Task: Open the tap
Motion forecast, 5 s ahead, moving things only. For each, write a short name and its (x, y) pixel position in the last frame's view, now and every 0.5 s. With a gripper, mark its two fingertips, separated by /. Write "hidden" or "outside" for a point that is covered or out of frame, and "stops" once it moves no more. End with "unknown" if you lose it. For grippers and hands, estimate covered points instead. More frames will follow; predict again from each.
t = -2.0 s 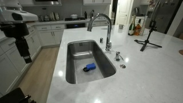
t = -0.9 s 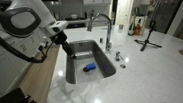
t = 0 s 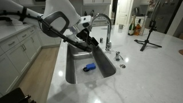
gripper: (98, 48)/(90, 45) (99, 44)/(91, 42) (99, 43)/(91, 41) (105, 41)/(96, 40) (111, 42)/(102, 41) (110, 40)/(101, 39) (108, 42)/(99, 41) (109, 44)/(101, 44) (111, 45)/(103, 45) (114, 45)/(107, 44) (115, 46)/(108, 45)

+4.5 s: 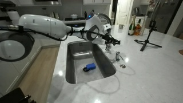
gripper: (114, 45)/(107, 44) (115, 46)/(108, 45) (115, 46)/(109, 45) (115, 44)/(108, 42) (117, 44)/(111, 42) (117, 44)/(111, 42) (117, 46)/(111, 44) (117, 45)/(111, 44) (120, 45)/(114, 43) (121, 49)/(115, 47) (121, 48)/(115, 46)

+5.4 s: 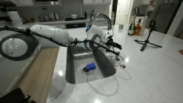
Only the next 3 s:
gripper: (121, 48)/(115, 46) (121, 48)/(115, 46) (121, 48)/(115, 46) (121, 49)/(115, 47) (121, 46)/(114, 44) (120, 43)/(112, 42) (119, 41)/(111, 41)

